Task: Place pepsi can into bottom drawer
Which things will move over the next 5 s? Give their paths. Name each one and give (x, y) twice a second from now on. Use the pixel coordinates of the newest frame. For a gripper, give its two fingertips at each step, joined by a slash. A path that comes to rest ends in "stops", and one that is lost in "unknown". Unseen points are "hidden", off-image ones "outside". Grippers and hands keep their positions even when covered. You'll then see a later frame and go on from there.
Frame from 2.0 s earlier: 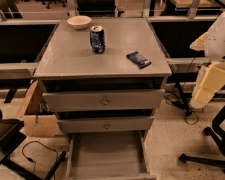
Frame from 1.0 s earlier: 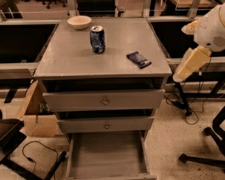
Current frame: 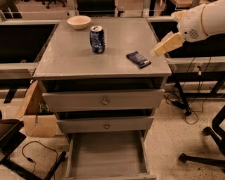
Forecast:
robot gripper with yellow fingers: (152, 54)/(172, 15) (147, 54)/(166, 17) (135, 54)/(150, 20) (122, 54)/(137, 25) (112, 53)/(126, 27) (102, 51)/(118, 26) (96, 47)/(111, 27) (92, 44)/(105, 29) (89, 41)/(99, 32) stops

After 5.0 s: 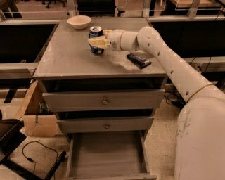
blue pepsi can: (96, 40) (96, 40) (96, 39) (96, 51) (90, 81) (107, 88) (111, 91) (110, 112) (108, 129) (109, 136) (110, 139)
robot gripper with yellow fingers: (88, 41)/(98, 32) (87, 42)/(98, 30) (86, 42)/(98, 28) (84, 55)/(98, 38) (78, 86)/(94, 67) (95, 93)/(109, 74) (101, 96)/(114, 77) (100, 116)/(112, 99) (99, 133)/(110, 118) (101, 139)/(112, 126) (102, 141)/(113, 129)

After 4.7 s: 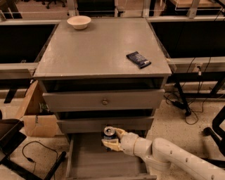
blue pepsi can: (110, 138) (109, 139) (107, 141) (105, 143) (103, 144) (103, 147) (104, 148) (104, 149) (105, 150) (106, 150) (106, 152)
robot gripper with yellow fingers: (102, 141)/(112, 128) (102, 142)/(112, 130) (100, 144)/(109, 132) (100, 147)/(107, 135) (98, 148)/(105, 136) (99, 152)/(105, 140) (100, 153)/(105, 141) (100, 154)/(104, 141) (99, 155)/(103, 140) (102, 163)/(108, 135) (102, 165)/(108, 135)

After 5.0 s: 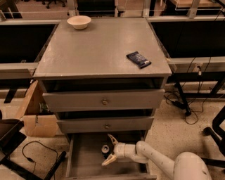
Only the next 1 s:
robot gripper with yellow fingers: (102, 165)/(108, 135) (108, 170)/(111, 138) (114, 176)/(114, 141)

